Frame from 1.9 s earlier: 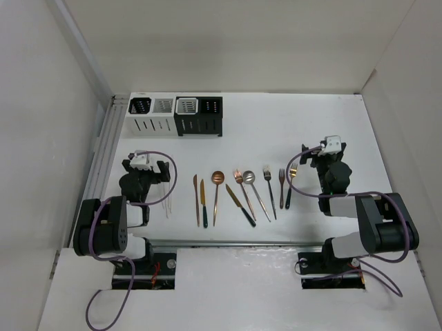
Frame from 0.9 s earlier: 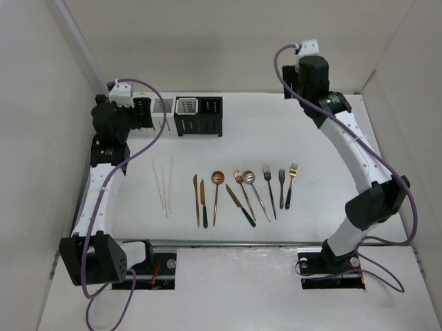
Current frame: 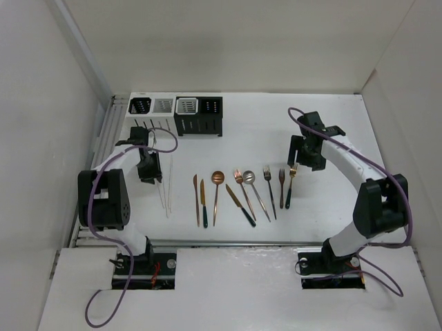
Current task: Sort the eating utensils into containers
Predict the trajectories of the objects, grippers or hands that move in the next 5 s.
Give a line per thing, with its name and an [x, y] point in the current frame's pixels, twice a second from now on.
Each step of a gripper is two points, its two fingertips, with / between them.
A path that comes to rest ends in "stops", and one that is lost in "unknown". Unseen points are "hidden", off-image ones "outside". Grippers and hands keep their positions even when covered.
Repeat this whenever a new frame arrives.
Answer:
white chopstick: [157, 183] [157, 183] [152, 180] [136, 136] [138, 110] [139, 85] [147, 98] [149, 101] stops
robot's left gripper: [155, 182]/[160, 181] [156, 185]/[159, 184] [153, 182]/[155, 181] [136, 130]/[138, 130] [137, 82]/[139, 82] [139, 89]/[141, 89] [121, 98]/[137, 97] [155, 180]/[167, 181] [161, 182]/[168, 183] stops
robot's right gripper: [292, 166]/[312, 170] [299, 159]/[319, 163] [299, 148]/[320, 152] [278, 121]/[298, 122] [267, 104]/[287, 103] [264, 100]/[284, 99] [258, 104]/[282, 100] [256, 123]/[280, 118] [276, 129]/[303, 126] [284, 127]/[312, 124] [290, 121]/[320, 119]

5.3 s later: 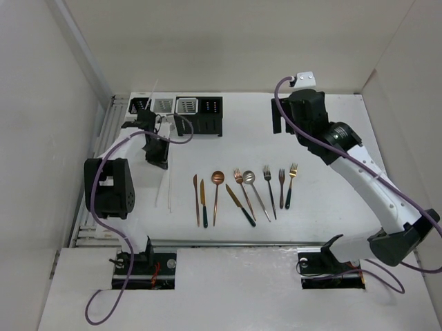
white chopstick: [162, 180] [152, 83] [147, 84] [146, 91] [148, 102] stops
robot's left gripper: [166, 168]/[167, 168] [158, 91]/[159, 92] [148, 71]/[150, 71] [141, 96]/[151, 99] [142, 117]/[155, 122] [162, 182]/[170, 188] [162, 179]/[170, 185] [162, 180]/[169, 183] [164, 181]/[171, 185] [163, 183]/[170, 187] [165, 177]/[173, 182]
robot's right gripper: [279, 118]/[307, 114] [260, 101]/[286, 96] [244, 84]/[268, 77] [246, 84]/[271, 78] [241, 113]/[265, 105] [254, 131]/[279, 125] [259, 131]/[285, 126] [263, 131]/[290, 127] stops

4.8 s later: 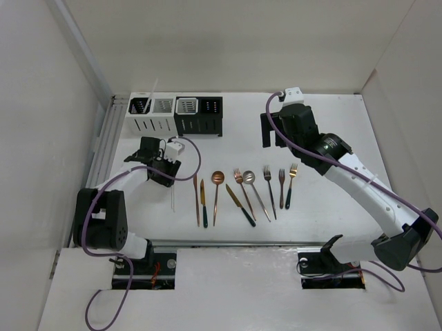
white chopstick: [171, 182] [171, 182] [168, 182] [164, 179] [160, 164] [158, 83] [148, 78] [145, 95] [148, 102] stops
white chopstick: [173, 185] [174, 185] [175, 184] [185, 187] stops
robot's left gripper: [165, 178]/[173, 182] [166, 179]/[174, 184] [165, 180]/[171, 183] [167, 178]/[169, 179] [165, 159]/[166, 160] [156, 86]/[158, 86] [145, 78]/[146, 78] [136, 99]/[146, 102] [133, 93]/[150, 100] [179, 184]/[188, 197] [187, 181]/[189, 185]
robot's right gripper: [266, 132]/[292, 128] [267, 132]/[293, 127] [268, 132]/[295, 128] [269, 133]/[296, 128] [268, 129]/[295, 124] [248, 116]/[273, 109] [251, 89]/[275, 84] [255, 95]/[279, 90] [257, 109]/[283, 103] [260, 135]/[285, 130] [265, 133]/[291, 129]

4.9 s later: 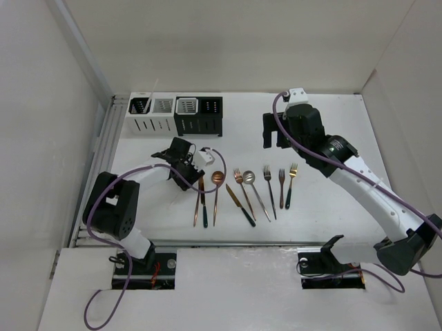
white chopstick: [186, 185] [178, 174] [156, 96] [144, 73] [145, 93] [147, 100] stops
copper knife: [198, 200] [200, 204] [200, 204] [200, 204] [200, 204] [200, 204] [200, 204] [198, 203] [193, 198] [182, 187] [199, 157]
robot's left gripper: [185, 179]/[190, 186] [179, 175]/[180, 176] [162, 95]/[164, 96] [143, 71]/[145, 72] [141, 96]/[149, 98] [132, 92]/[150, 97] [192, 188]/[201, 204] [191, 195]/[200, 210] [199, 192]/[201, 194] [188, 180]/[189, 181] [185, 137]/[187, 138]
robot's right gripper: [264, 133]/[290, 129] [263, 133]/[290, 129] [250, 128]/[274, 122] [244, 103]/[267, 96] [248, 98]/[271, 92] [253, 106]/[276, 101] [248, 138]/[273, 133] [259, 149]/[285, 147] [270, 148]/[297, 147] [271, 147]/[297, 146] [263, 139]/[289, 137]

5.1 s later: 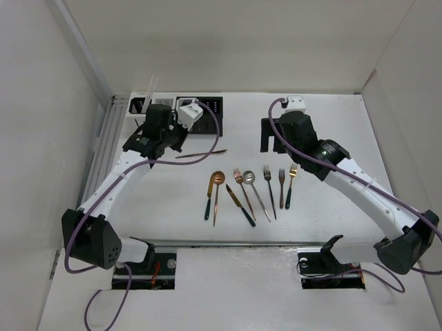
copper knife: [201, 154] [201, 154] [202, 154] [202, 156] [201, 157] [201, 156] [201, 156] [203, 156] [196, 126] [182, 84] [167, 89]
robot's left gripper: [185, 137]/[187, 138] [188, 146]/[199, 163] [187, 143]/[192, 162] [189, 160]/[190, 170] [196, 158]/[199, 173] [193, 156]/[197, 167] [195, 158]/[196, 160] [196, 166]/[196, 167] [202, 125]/[203, 127] [179, 78]/[181, 79] [165, 97]/[166, 98]
robot's right gripper: [263, 139]/[289, 136] [257, 140]/[282, 136] [254, 144]/[278, 137] [257, 142]/[282, 136] [258, 142]/[282, 136] [263, 143]/[288, 137] [265, 143]/[291, 138] [270, 144]/[296, 139] [268, 143]/[294, 138] [249, 124]/[273, 117] [246, 113]/[270, 106]

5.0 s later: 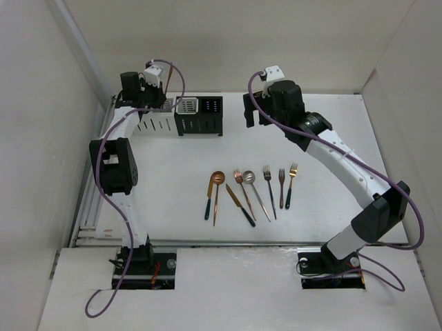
copper knife: [166, 89] [171, 103] stops
gold knife with dark green handle: [209, 197] [209, 197] [209, 197] [209, 197] [209, 197] [207, 194] [197, 180] [183, 135] [163, 66] [166, 85] [170, 103]
robot's left gripper: [165, 97]/[166, 98] [156, 93]/[169, 98] [123, 39]/[155, 51] [195, 169]/[212, 186] [201, 197]/[210, 205] [203, 198]/[213, 206] [202, 198]/[205, 199] [181, 137]/[184, 138] [161, 75]/[164, 76] [165, 90]/[168, 91] [152, 97]/[167, 99]
robot's right gripper: [246, 113]/[270, 106] [246, 113]/[270, 106] [254, 122]/[279, 116] [262, 136]/[287, 136] [277, 155]/[302, 158] [286, 156]/[313, 159] [296, 154]/[324, 159] [271, 145]/[297, 145] [248, 122]/[272, 118] [244, 119]/[269, 114] [281, 162]/[291, 163]

